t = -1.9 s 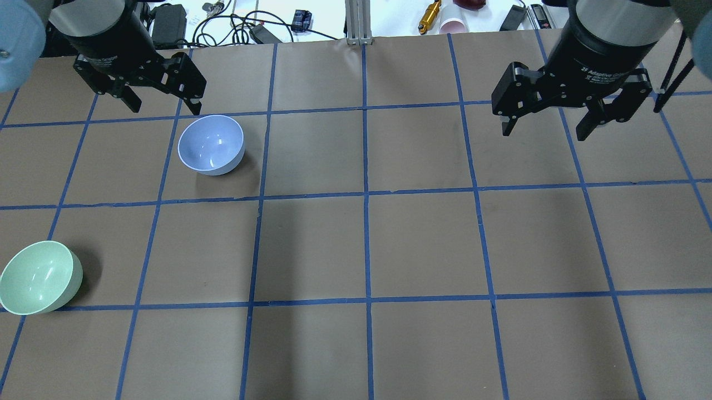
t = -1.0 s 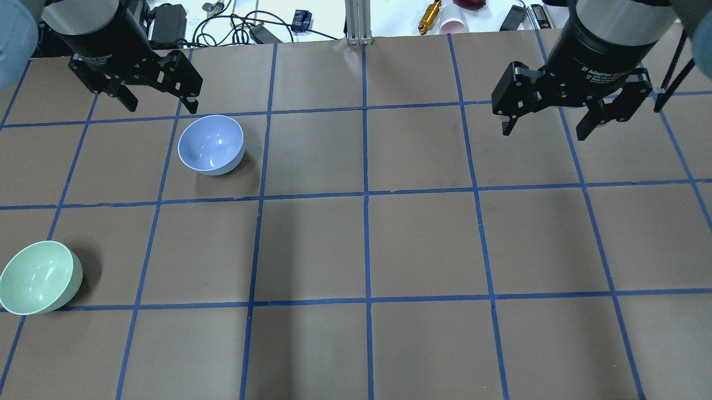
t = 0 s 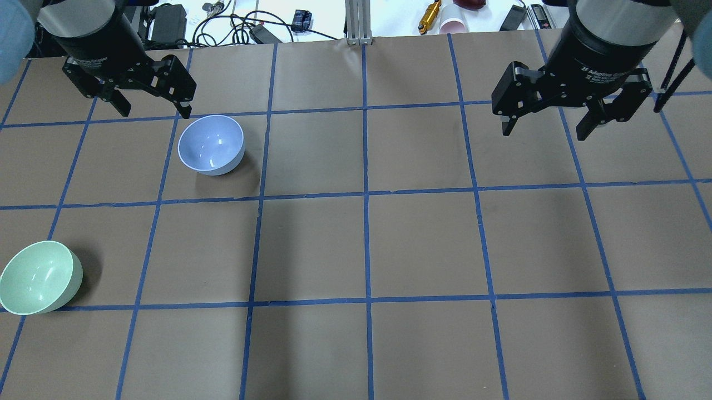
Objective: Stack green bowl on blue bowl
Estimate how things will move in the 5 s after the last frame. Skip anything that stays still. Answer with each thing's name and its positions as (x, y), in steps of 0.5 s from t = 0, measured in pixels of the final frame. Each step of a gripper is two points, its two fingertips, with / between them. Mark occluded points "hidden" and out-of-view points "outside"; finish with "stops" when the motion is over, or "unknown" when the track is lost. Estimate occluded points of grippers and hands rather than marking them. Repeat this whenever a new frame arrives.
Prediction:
robot's left gripper: (132, 112)/(187, 114) (81, 129)/(134, 127) (24, 158)/(73, 156) outside/(29, 183) outside outside/(5, 251) outside/(25, 270) (1, 275)/(33, 277) (9, 279)/(38, 281) (23, 284)/(42, 285) (34, 286)/(38, 286)

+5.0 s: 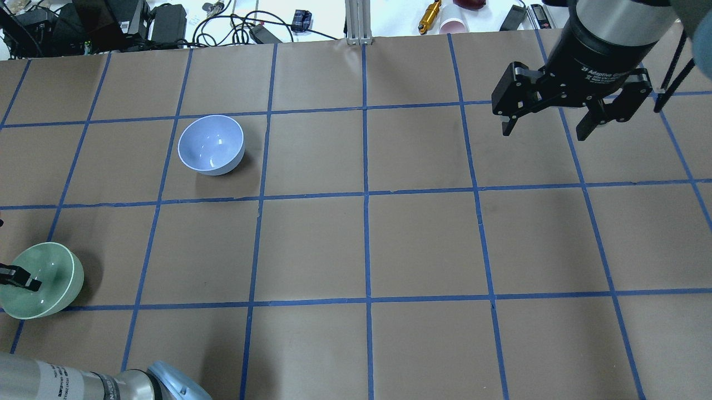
green bowl: (41, 280) (41, 280) (41, 280) (41, 279) (34, 269) (35, 243) (54, 195) (105, 152) (158, 120) (183, 109) (191, 116)
robot's left gripper: (34, 286)/(38, 286) (33, 285)/(38, 285) (32, 284)/(36, 285) (30, 284)/(33, 284) (20, 276)/(23, 276) (24, 253)/(27, 252) (41, 204)/(44, 204) (92, 172)/(96, 171) (142, 139)/(145, 137) (168, 131)/(171, 129) (176, 137)/(180, 135)

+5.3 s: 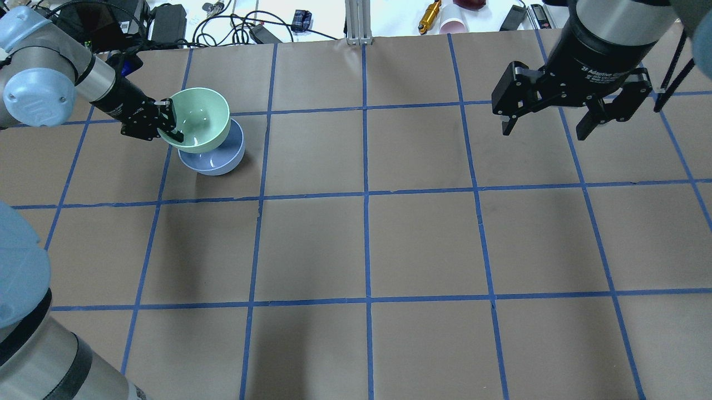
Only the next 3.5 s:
green bowl: (196, 120) (202, 130) (208, 139) stops
robot's left gripper: (178, 140)/(182, 138) (174, 147)/(185, 143) (164, 142)/(191, 131) (170, 117)/(208, 112) (181, 109)/(229, 105) (155, 117)/(210, 115) (144, 116)/(200, 117) (145, 114)/(201, 114)

